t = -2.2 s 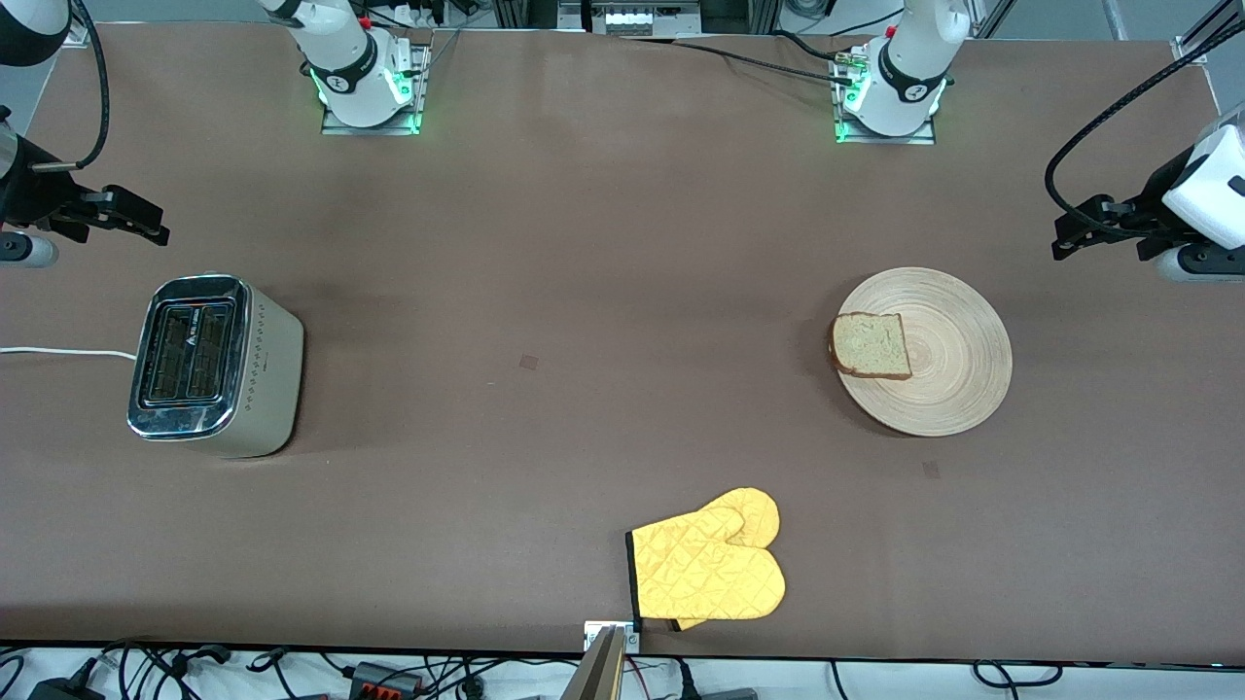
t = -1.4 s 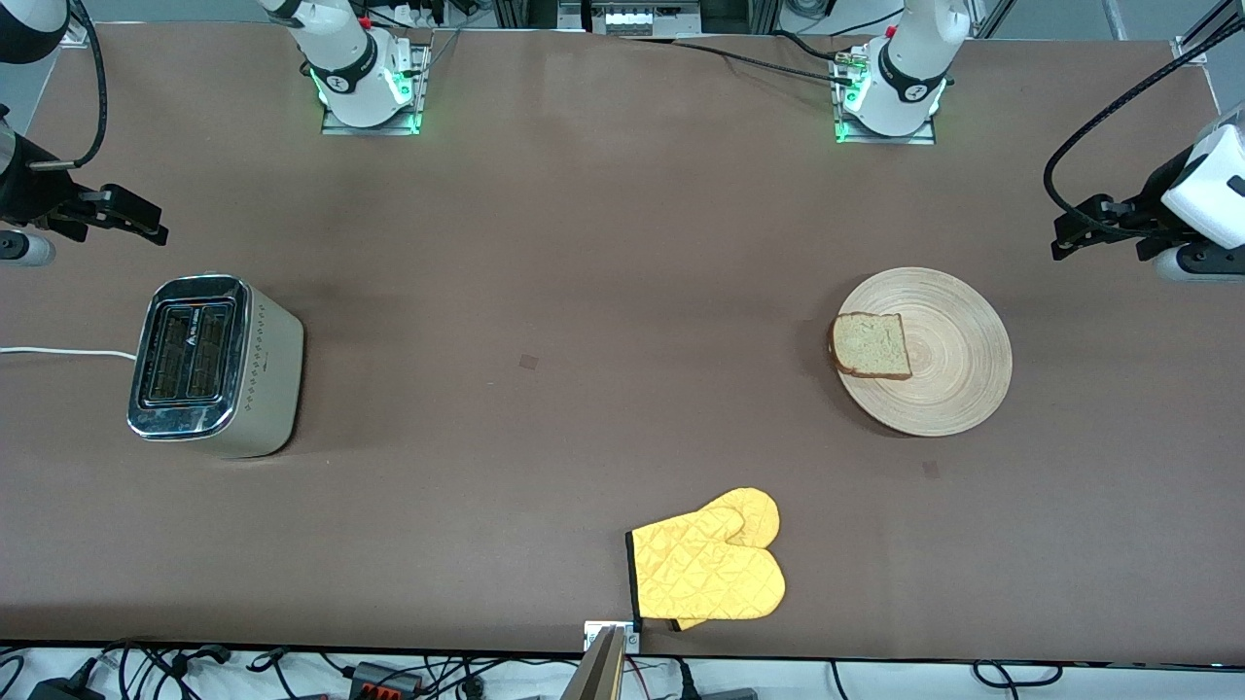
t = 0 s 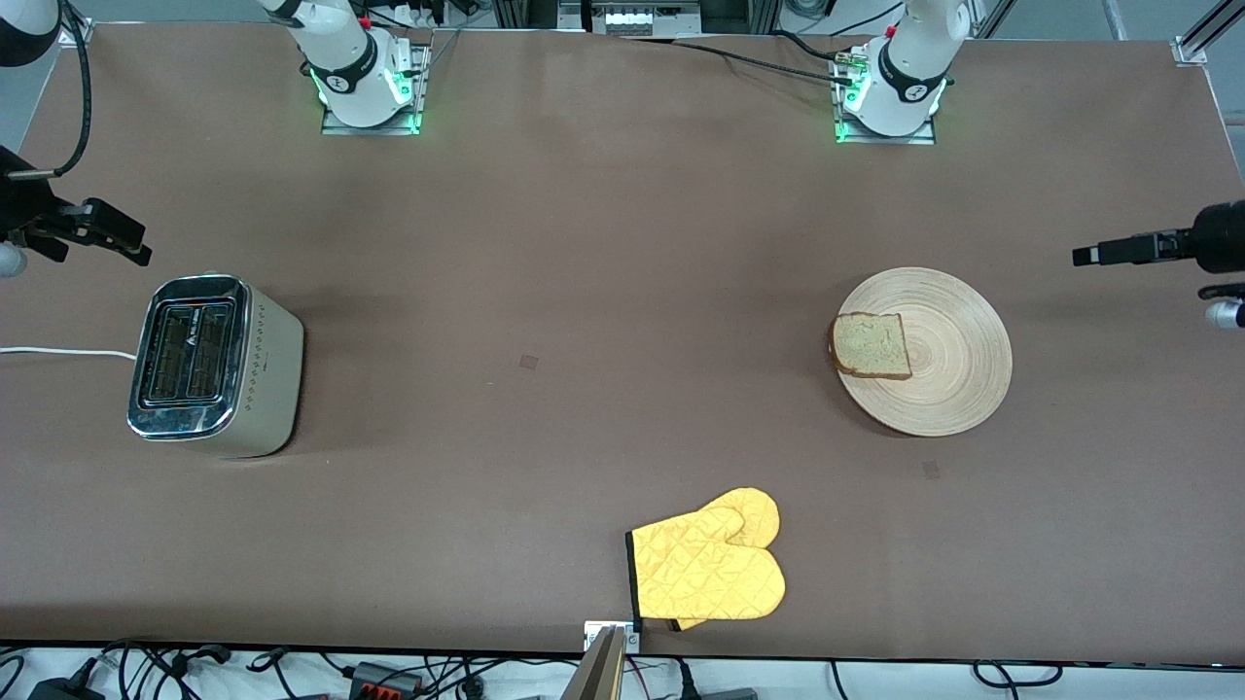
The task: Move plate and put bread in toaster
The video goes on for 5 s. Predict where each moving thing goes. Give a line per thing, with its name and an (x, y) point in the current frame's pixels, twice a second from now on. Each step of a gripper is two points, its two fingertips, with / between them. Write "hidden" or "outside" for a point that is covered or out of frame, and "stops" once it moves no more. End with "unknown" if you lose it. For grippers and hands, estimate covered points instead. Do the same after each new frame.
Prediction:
round wooden plate: (922, 352) (922, 352) (922, 352) (922, 352) (920, 351) (868, 354) (776, 361) (645, 365) (634, 362) stops
slice of bread: (871, 346) (871, 346) (871, 346) (870, 346) (867, 345) (814, 346) (720, 350) (593, 358) (584, 351) stops
robot's left gripper: (1076, 258)/(1120, 254) (1067, 324)/(1091, 323) (1023, 340)/(1035, 342) (990, 346)/(994, 350) (982, 344)/(983, 345) (965, 356)/(966, 357) (835, 364)/(836, 365) (712, 367)/(714, 368) (699, 363)/(704, 367) (763, 365)/(780, 383) (871, 359)/(911, 379)
robot's right gripper: (69, 257)/(145, 261) (70, 263)/(146, 266) (69, 263)/(145, 267) (74, 268)/(149, 272) (71, 268)/(146, 272) (70, 268)/(145, 272) (65, 267)/(141, 272) (130, 289)/(199, 290) (222, 332)/(279, 327) (295, 358)/(348, 350) (392, 369)/(438, 361)

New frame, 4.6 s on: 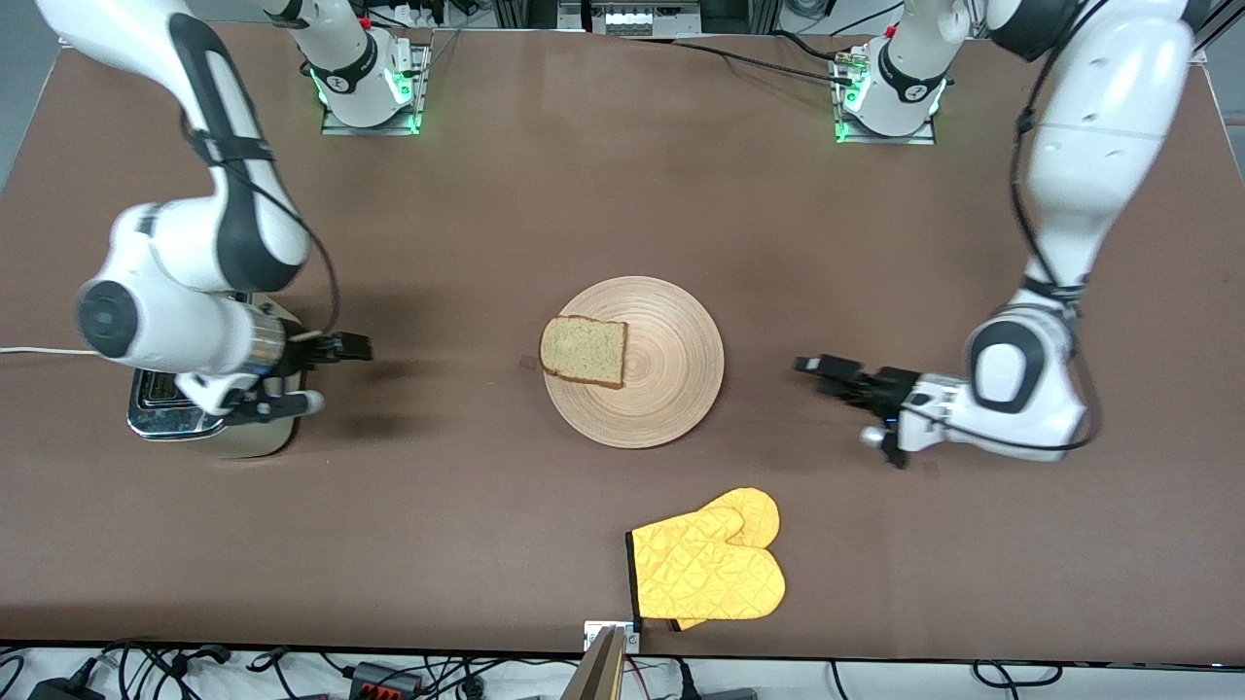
slice of bread: (584, 350) (584, 350) (584, 350) (584, 350) (584, 350) (585, 351) (587, 352) (467, 345) (340, 337) (221, 329) (190, 329)
robot's left gripper: (795, 363)/(814, 384) (883, 360)/(931, 378) (943, 388)/(1009, 405) (1006, 382)/(1084, 384) (1052, 322)/(1137, 321) (1057, 265)/(1135, 263) stops
robot's right gripper: (317, 363)/(369, 354) (407, 371)/(453, 364) (479, 365)/(526, 363) (519, 356)/(560, 357) (528, 361)/(558, 363) (538, 360)/(558, 361) (546, 360)/(551, 360) (507, 358)/(512, 358) (339, 347)/(344, 347) (170, 331)/(177, 332) (117, 328)/(124, 328)

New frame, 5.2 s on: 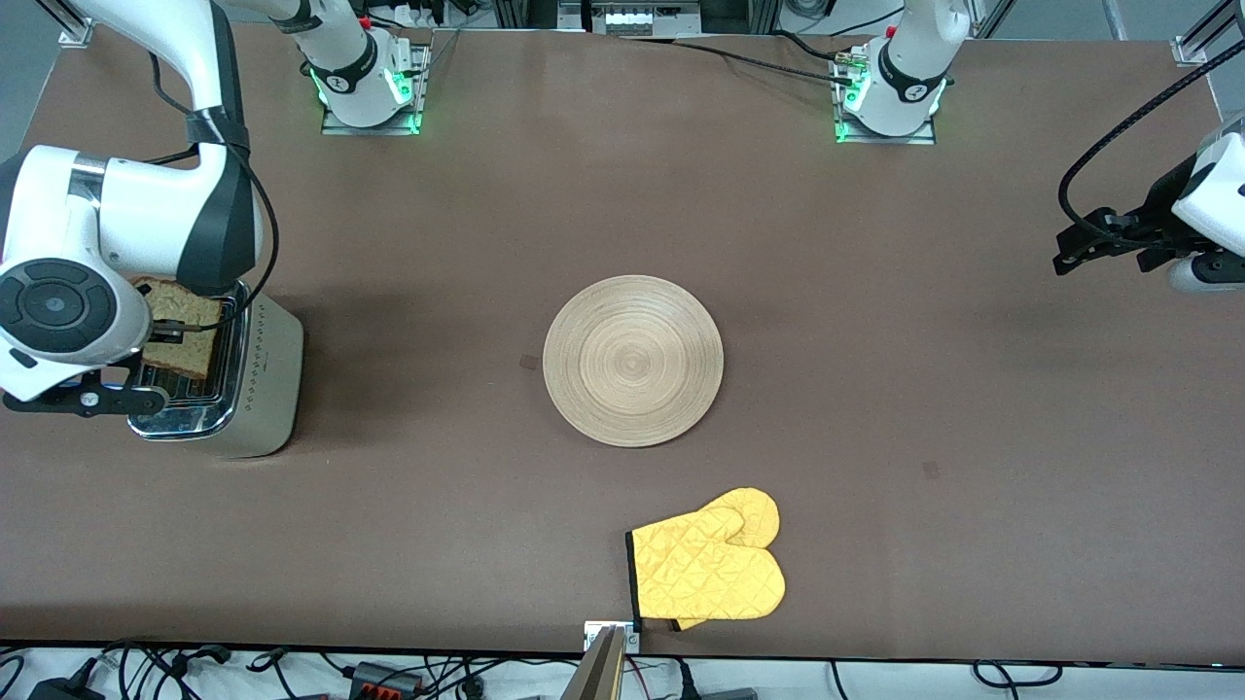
slice of bread: (179, 329) (183, 337) (183, 344) (187, 347) (190, 350) stops
robot's right gripper: (121, 329)/(129, 330) (128, 336)/(135, 337) (127, 347)/(134, 347) (135, 348)/(142, 348) (139, 347)/(184, 350) (116, 339)/(201, 347) (161, 335)/(236, 344) (162, 335)/(234, 345) (112, 338)/(183, 353) (65, 331)/(131, 344) (53, 318)/(125, 328)

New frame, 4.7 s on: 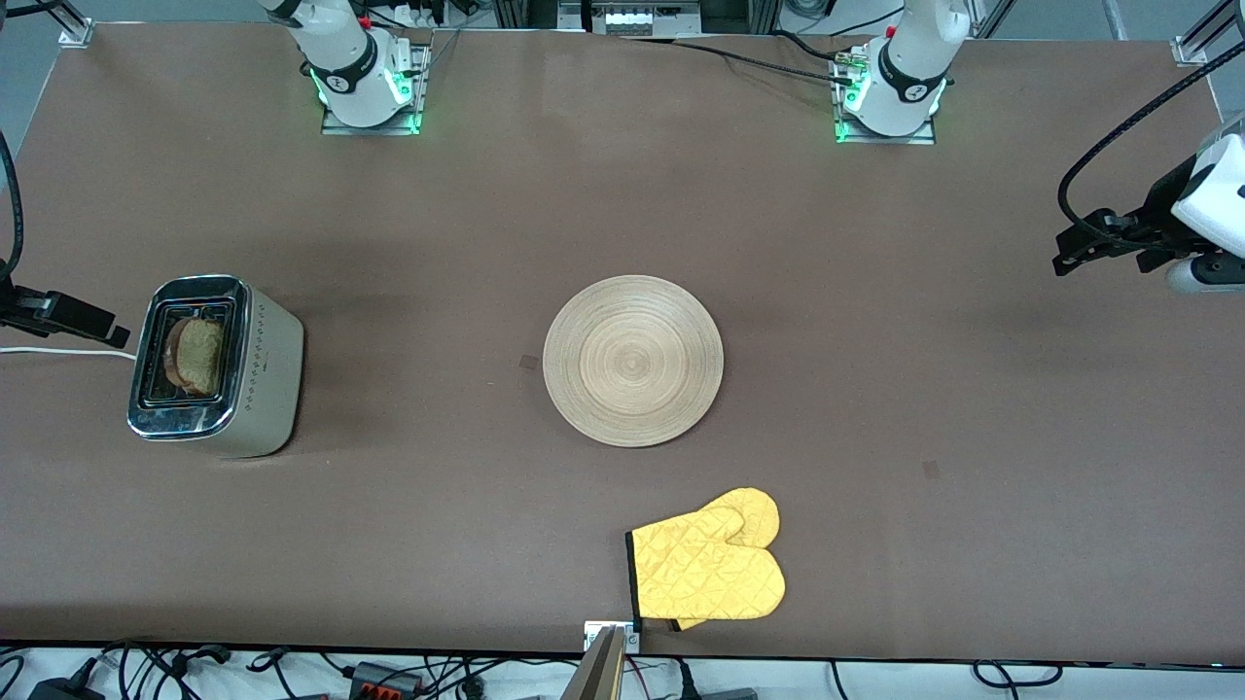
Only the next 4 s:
robot's right gripper: (56, 329)/(125, 340) (70, 299)/(140, 308) (85, 260)/(155, 265) stops

